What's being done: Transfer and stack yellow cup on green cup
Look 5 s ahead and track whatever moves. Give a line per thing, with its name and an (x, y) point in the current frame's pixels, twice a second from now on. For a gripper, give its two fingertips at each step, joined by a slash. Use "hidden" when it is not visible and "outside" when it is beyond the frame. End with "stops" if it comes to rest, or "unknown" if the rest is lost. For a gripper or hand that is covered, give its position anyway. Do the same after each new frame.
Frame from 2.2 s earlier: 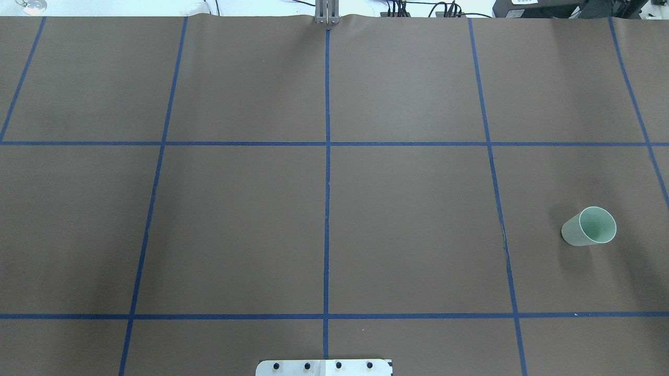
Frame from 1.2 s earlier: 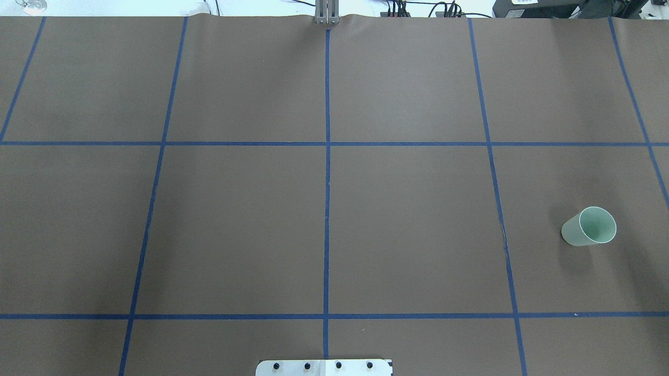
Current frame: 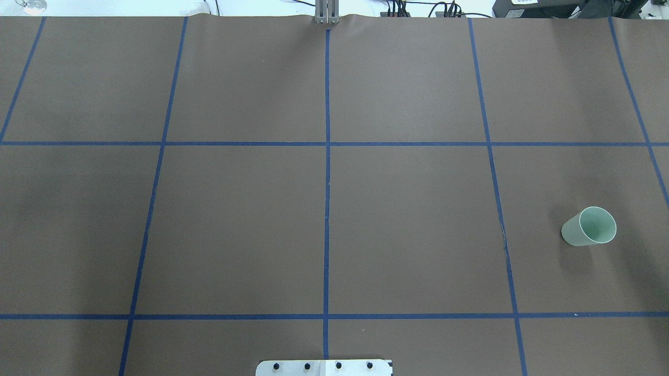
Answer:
robot's right gripper: outside outside (654, 179)/outside (646, 182)/outside (640, 183)/outside (636, 184)/(668, 179) (633, 186)/(666, 181) (633, 186)/(666, 181) (633, 187)/(666, 181) (630, 189)/(663, 184) (628, 190)/(661, 185)

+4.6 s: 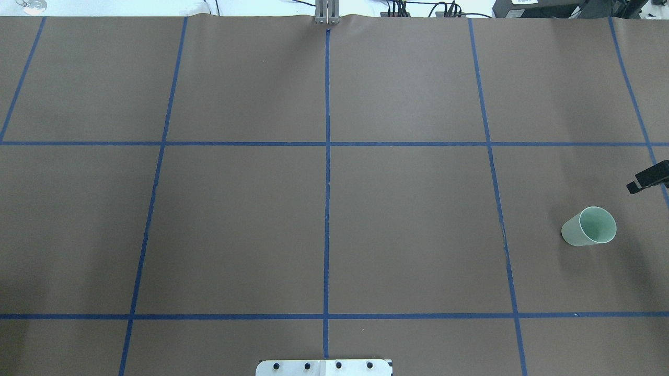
robot's left gripper: outside outside outside outside outside outside outside outside outside (25, 41)/(54, 31) (174, 46)/(203, 45)
robot's right gripper: (630, 190)/(662, 184) (628, 190)/(661, 185) (628, 190)/(661, 184) (628, 190)/(660, 184) (627, 189)/(659, 184) (622, 183)/(654, 178) (613, 172)/(645, 168) (604, 163)/(637, 160) (600, 157)/(632, 153) (593, 148)/(625, 143) (589, 141)/(622, 138)

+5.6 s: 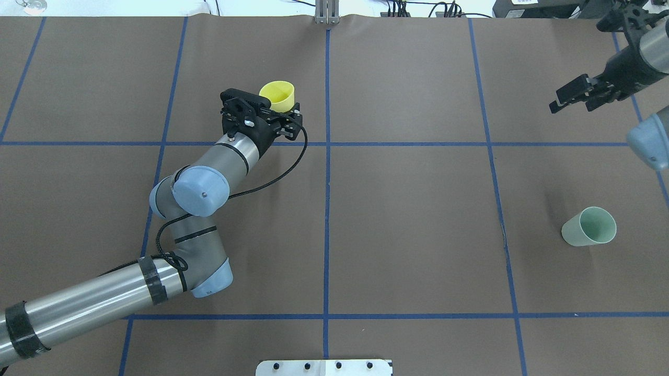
yellow cup: (278, 98) (327, 128) (352, 147) (331, 149) (320, 153) (322, 154) (324, 158) (329, 162) stops
robot's left gripper: (273, 95)/(299, 102) (340, 121)/(363, 138) (352, 141)/(373, 161) (330, 141)/(350, 160) (320, 145)/(340, 164) (322, 146)/(342, 166) (324, 148)/(344, 168) (329, 152)/(349, 174) stops
robot's right gripper: (553, 111)/(586, 109) (490, 92)/(525, 93) (435, 92)/(472, 96) (386, 116)/(424, 118) (355, 133)/(391, 133) (346, 135)/(377, 135) (341, 142)/(372, 142) (339, 147)/(369, 147) (339, 154)/(369, 153) (338, 163)/(362, 163) (341, 164)/(355, 164)

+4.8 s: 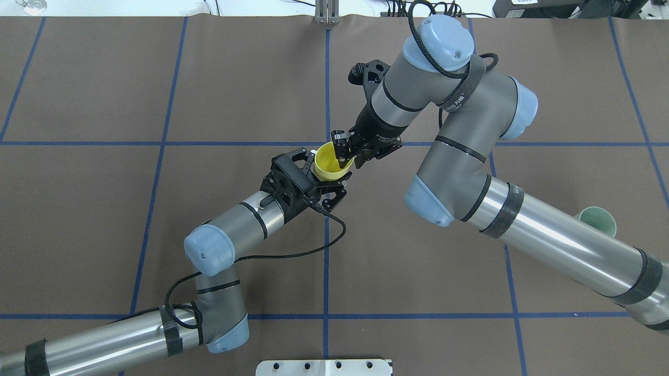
yellow cup: (332, 163) (331, 163) (331, 164) (339, 162) (415, 141) (502, 141) (587, 171) (620, 190) (614, 198) (611, 203) (610, 206)
robot's left gripper: (332, 150)/(352, 172) (331, 151)/(352, 173) (328, 149)/(355, 178) (328, 148)/(356, 178) (325, 146)/(354, 175) (312, 135)/(345, 158) (287, 114)/(321, 128) stops
robot's right gripper: (341, 164)/(357, 164) (343, 163)/(352, 163) (344, 163)/(347, 163) (355, 163)/(357, 163) (419, 150)/(421, 151) (521, 147)/(523, 148) (617, 179)/(620, 179) (642, 197)/(644, 198) (634, 206)/(636, 206) (632, 210)/(634, 210) (629, 212)/(631, 212)

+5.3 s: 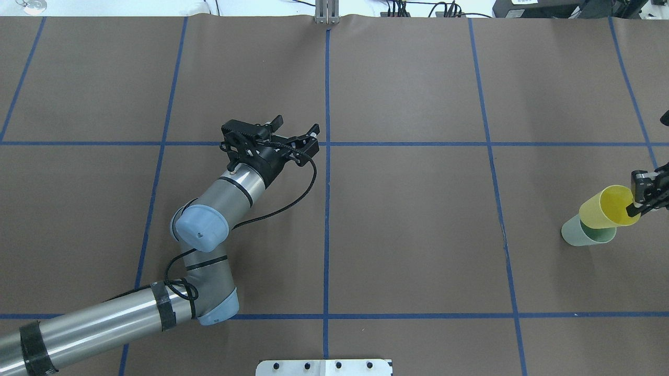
yellow cup: (609, 208) (611, 212) (610, 215) (595, 223) stops
robot's left gripper: (286, 117)/(320, 125) (287, 117)/(320, 126) (287, 117)/(320, 126) (287, 117)/(320, 126) (277, 105)/(312, 113) (226, 66)/(263, 73) (163, 36)/(201, 43) (96, 31)/(138, 40) (25, 23)/(64, 29) outside outside
robot's right gripper: (629, 214)/(631, 214) (631, 218)/(633, 219) (632, 220)/(634, 221) (623, 217)/(643, 222) (607, 198)/(650, 208) (592, 166)/(634, 170) (581, 142)/(624, 143) (585, 133)/(628, 135) (592, 117)/(634, 120) (611, 109)/(654, 112) (646, 117)/outside

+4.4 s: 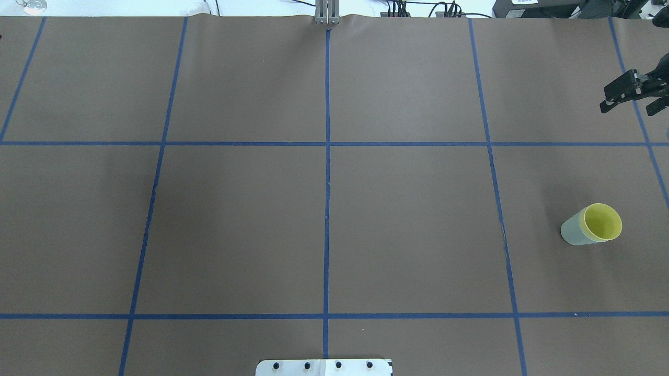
robot's left gripper: outside/(0, 42) outside outside outside outside outside stops
robot's right gripper: (603, 110)/(646, 112) (639, 114)/outside (651, 122)/outside (656, 129)/outside (656, 131)/outside (658, 133)/outside (662, 141)/outside outside outside outside (666, 156)/outside

